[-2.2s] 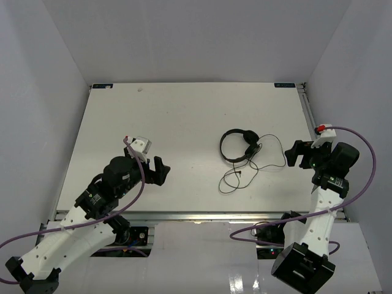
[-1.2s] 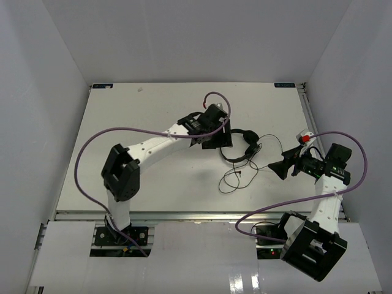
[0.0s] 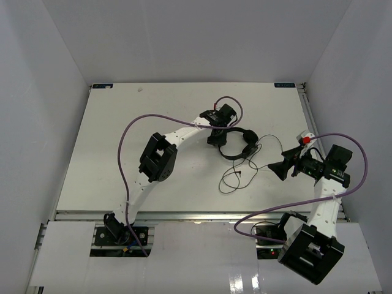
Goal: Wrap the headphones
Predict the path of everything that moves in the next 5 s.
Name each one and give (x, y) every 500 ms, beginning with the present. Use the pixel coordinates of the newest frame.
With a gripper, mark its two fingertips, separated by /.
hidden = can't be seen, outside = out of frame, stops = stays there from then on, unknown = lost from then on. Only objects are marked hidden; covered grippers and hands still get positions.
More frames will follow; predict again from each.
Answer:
black headphones: (239, 143) (232, 146) (222, 150) (198, 145) (186, 149) (179, 152) (180, 138) (188, 121) (197, 111) (199, 135) (201, 155)
thin black headphone cable: (250, 167) (245, 170) (239, 174) (231, 172) (228, 173) (227, 174) (226, 171) (225, 167) (226, 167) (228, 174) (228, 175)
robot's left gripper: (214, 144)/(221, 145) (220, 143)/(221, 143) (212, 147)/(212, 147) (174, 142)/(174, 142) (158, 149)/(158, 149) (156, 157)/(156, 157) (156, 146)/(156, 146) (167, 132)/(167, 132) (177, 113)/(177, 113) (180, 139)/(180, 139) (183, 151)/(183, 151)
robot's right gripper: (268, 164)/(281, 153) (268, 164)/(281, 153) (266, 168)/(278, 155) (251, 178)/(255, 158) (228, 171)/(230, 150) (218, 170)/(216, 149) (213, 166)/(212, 152) (210, 162)/(210, 161) (212, 149)/(212, 148) (227, 129)/(227, 128) (220, 133)/(220, 132)

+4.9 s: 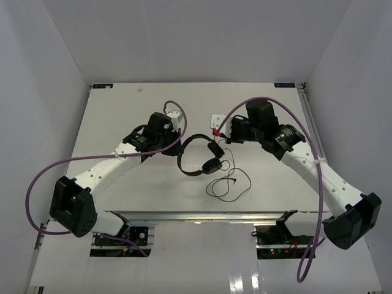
black headphones: (201, 155) (204, 159) (206, 162) (206, 159) (206, 152) (207, 135) (209, 120) (207, 112) (197, 97) (179, 87) (180, 108)
thin black headphone cable: (228, 176) (227, 172) (226, 170) (226, 170) (226, 171) (226, 169) (225, 165) (224, 163) (222, 160) (216, 153) (221, 158)
robot's left gripper: (183, 151)/(183, 151) (187, 154)/(187, 154) (190, 156)/(190, 156) (189, 153)/(189, 153) (189, 148)/(189, 148) (188, 133)/(188, 133) (190, 121)/(190, 121) (187, 114)/(187, 114) (177, 101)/(177, 101) (157, 95)/(157, 95) (156, 115)/(156, 115)
robot's right gripper: (220, 131)/(220, 131) (216, 131)/(216, 131) (215, 128)/(215, 127) (221, 127)/(221, 127) (219, 137)/(219, 136) (216, 136)/(216, 135) (208, 134)/(209, 129) (202, 141)/(203, 134) (198, 164)/(197, 160) (196, 163)/(196, 163) (213, 142)/(213, 142)

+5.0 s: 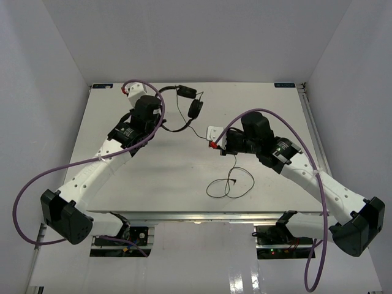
black headphones: (180, 108) (186, 133) (196, 149) (199, 152) (195, 146) (192, 136) (189, 132) (180, 120) (165, 100) (179, 103) (185, 141)
thin black headphone cable: (221, 158) (226, 165) (227, 170) (227, 172) (228, 173) (225, 172) (221, 168) (218, 163) (214, 156) (217, 160) (224, 168)
robot's left gripper: (157, 115)/(157, 115) (165, 135)/(165, 135) (179, 150)/(179, 150) (182, 149)/(182, 149) (174, 139)/(174, 139) (168, 130)/(168, 130) (167, 129)/(167, 129) (161, 117)/(161, 117) (143, 105)/(143, 105) (156, 108)/(156, 108) (164, 142)/(164, 142)
robot's right gripper: (213, 142)/(213, 142) (217, 129)/(217, 128) (216, 132)/(216, 130) (217, 133)/(218, 130) (228, 169)/(225, 147) (213, 162)/(212, 140) (202, 170)/(198, 149) (190, 167)/(188, 158) (196, 168)/(196, 168) (205, 152)/(205, 152) (213, 130)/(213, 129)

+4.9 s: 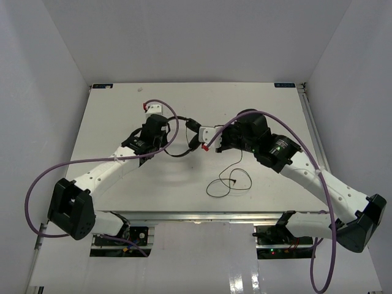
black headphones: (183, 137) (193, 156) (197, 160) (200, 160) (201, 151) (198, 127) (180, 99) (164, 97) (171, 130) (181, 160) (186, 146)
thin black headphone cable: (224, 167) (225, 171) (225, 171) (224, 173) (222, 171) (221, 159) (211, 140) (207, 146) (211, 159) (214, 167) (215, 165)
robot's left gripper: (162, 136)/(162, 136) (174, 150)/(174, 150) (178, 155)/(178, 155) (182, 157)/(182, 157) (183, 147)/(183, 147) (178, 124)/(178, 124) (158, 104)/(158, 104) (140, 104)/(140, 104) (145, 138)/(145, 138) (161, 155)/(161, 155) (165, 146)/(165, 146)
robot's right gripper: (213, 131)/(213, 130) (210, 131)/(210, 131) (214, 134)/(214, 133) (206, 144)/(206, 144) (201, 155)/(201, 150) (197, 159)/(197, 155) (197, 166)/(197, 165) (197, 167)/(197, 167) (196, 140)/(196, 139) (195, 132)/(195, 132) (205, 135)/(205, 134)

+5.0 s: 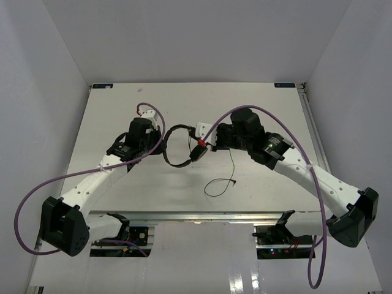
black headphones: (186, 146) (184, 129) (178, 121) (178, 111) (178, 115) (182, 119) (191, 112) (191, 113) (188, 118) (185, 121) (183, 124)
thin black headphone cable: (215, 165) (217, 160) (216, 158) (216, 153) (218, 158) (218, 161) (219, 162) (225, 155) (231, 146) (239, 140) (243, 139)
robot's left gripper: (166, 146)/(166, 146) (165, 135)/(165, 135) (161, 131)/(161, 131) (164, 124)/(164, 124) (162, 127)/(162, 127) (169, 130)/(169, 130) (177, 121)/(177, 121) (178, 122)/(178, 122) (175, 126)/(175, 126) (174, 128)/(174, 128) (171, 129)/(171, 129)
robot's right gripper: (206, 136)/(206, 135) (216, 147)/(216, 146) (218, 154)/(218, 153) (214, 161)/(214, 161) (215, 163)/(215, 163) (210, 166)/(210, 165) (218, 164)/(218, 163) (230, 142)/(230, 141) (247, 123)/(247, 123) (262, 122)/(262, 121) (271, 122)/(272, 121)

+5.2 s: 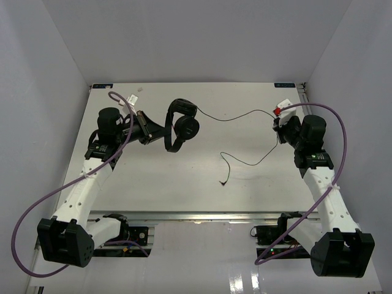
black headphones: (182, 124) (179, 124) (176, 116) (173, 109) (179, 118) (187, 121) (194, 136) (200, 149) (206, 158) (214, 161) (219, 159)
thin black headphone cable: (244, 138) (243, 135) (231, 140) (218, 147) (227, 155) (225, 156) (228, 160) (231, 161) (231, 155) (231, 153) (229, 151)
robot's left gripper: (170, 131)/(170, 131) (167, 132)/(167, 132) (164, 130)/(164, 130) (159, 123)/(159, 123) (163, 129)/(163, 129) (171, 131)/(171, 131) (185, 139)/(185, 139) (183, 149)/(183, 149) (189, 153)/(189, 153) (195, 160)/(195, 160) (207, 151)/(207, 151)
robot's right gripper: (275, 124)/(275, 124) (282, 126)/(282, 126) (251, 145)/(251, 144) (234, 153)/(234, 152) (224, 150)/(224, 149) (216, 157)/(216, 156) (209, 151)/(209, 151) (220, 125)/(220, 125) (226, 116)/(226, 116) (221, 114)/(221, 113) (212, 122)/(212, 122)

